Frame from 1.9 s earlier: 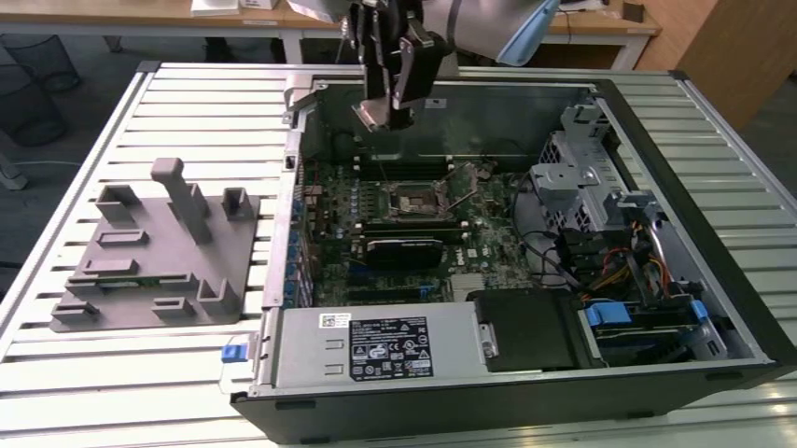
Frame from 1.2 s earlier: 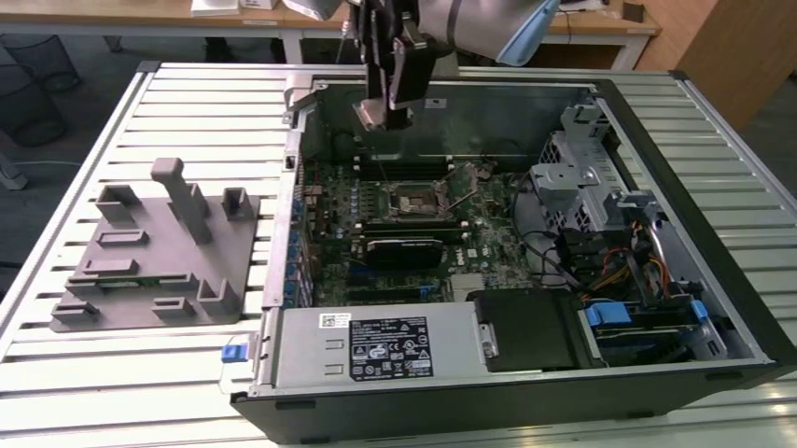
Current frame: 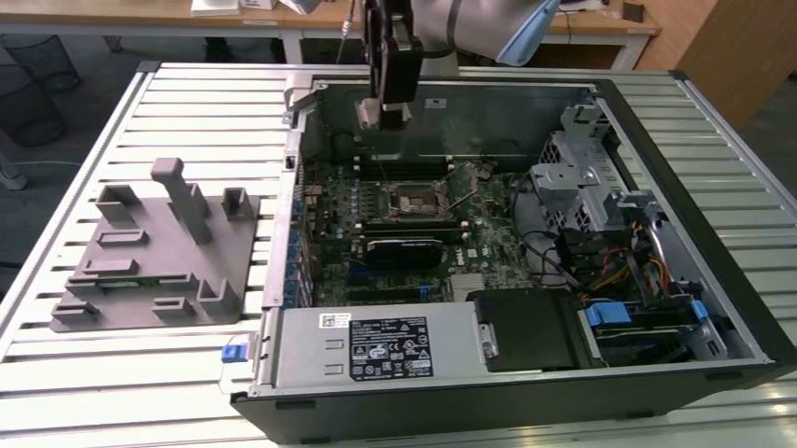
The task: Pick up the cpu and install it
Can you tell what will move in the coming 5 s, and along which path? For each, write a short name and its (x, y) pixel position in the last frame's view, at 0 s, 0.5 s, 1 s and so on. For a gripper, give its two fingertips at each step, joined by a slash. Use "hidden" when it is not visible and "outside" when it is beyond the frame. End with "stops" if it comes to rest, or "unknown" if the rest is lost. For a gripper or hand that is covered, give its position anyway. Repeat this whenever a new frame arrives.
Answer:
silver square CPU: (382, 113) (383, 113) (384, 113) (384, 113) (384, 113) (385, 114) (388, 115) (394, 116) (402, 116) (409, 116) (414, 117)
gripper: (389, 151)/(380, 124) (386, 151)/(381, 124) (384, 152)/(383, 124) (382, 152)/(384, 124) (380, 152)/(385, 124) (382, 153)/(385, 125) (385, 154)/(386, 127) (392, 148)/(392, 122) (401, 144)/(401, 120) (412, 145)/(411, 121) (414, 149)/(412, 126)

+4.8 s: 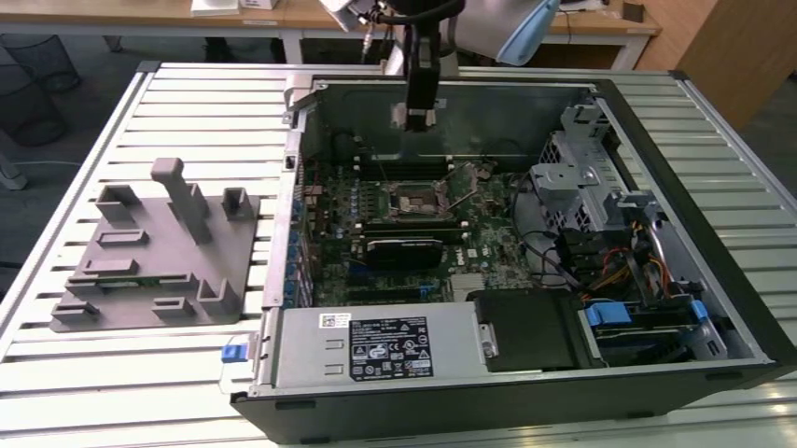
silver square CPU: (413, 116) (414, 120) (415, 124) (415, 126) (417, 128) (418, 131) (418, 135) (418, 140) (418, 144) (418, 147) (418, 151)
gripper: (413, 147)/(412, 123) (414, 152)/(412, 128) (416, 155)/(412, 131) (417, 158)/(412, 134) (419, 159)/(413, 135) (421, 159)/(415, 135) (422, 164)/(416, 140) (421, 168)/(416, 144) (421, 172)/(416, 148) (421, 176)/(417, 152) (421, 181)/(416, 157)

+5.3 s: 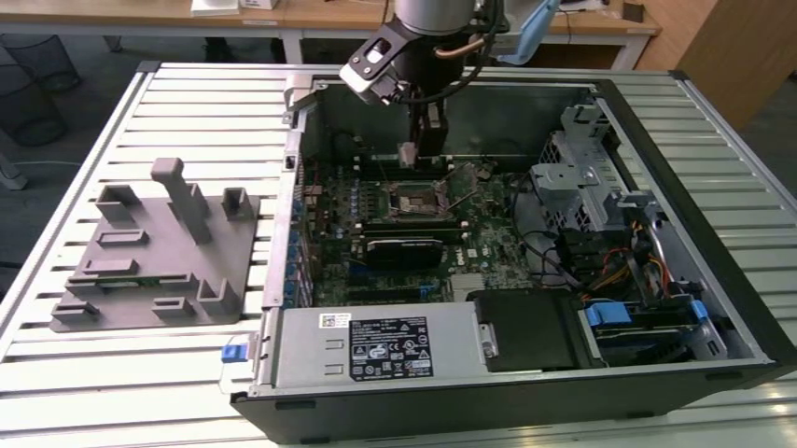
silver square CPU: (418, 153) (420, 155) (421, 158) (421, 163) (421, 167) (420, 171) (420, 174) (420, 176) (420, 178) (420, 182) (420, 186)
gripper: (421, 182)/(417, 159) (425, 183)/(420, 160) (425, 187)/(420, 163) (424, 191)/(419, 168) (423, 196)/(419, 173) (423, 200)/(419, 177) (424, 202)/(419, 179) (424, 205)/(419, 182) (423, 207)/(419, 184) stops

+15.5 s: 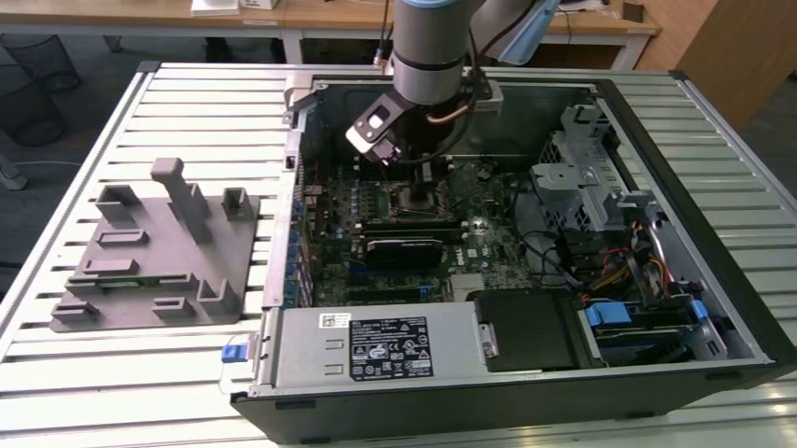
gripper: (419, 214)/(416, 201) (418, 207)/(417, 205) (418, 204)/(418, 204) (418, 203)/(418, 203) (418, 201)/(418, 201) (418, 199)/(418, 199) (419, 196)/(419, 196) (419, 194)/(419, 194) (419, 190)/(419, 190) (420, 180)/(420, 180) (421, 176)/(421, 176)

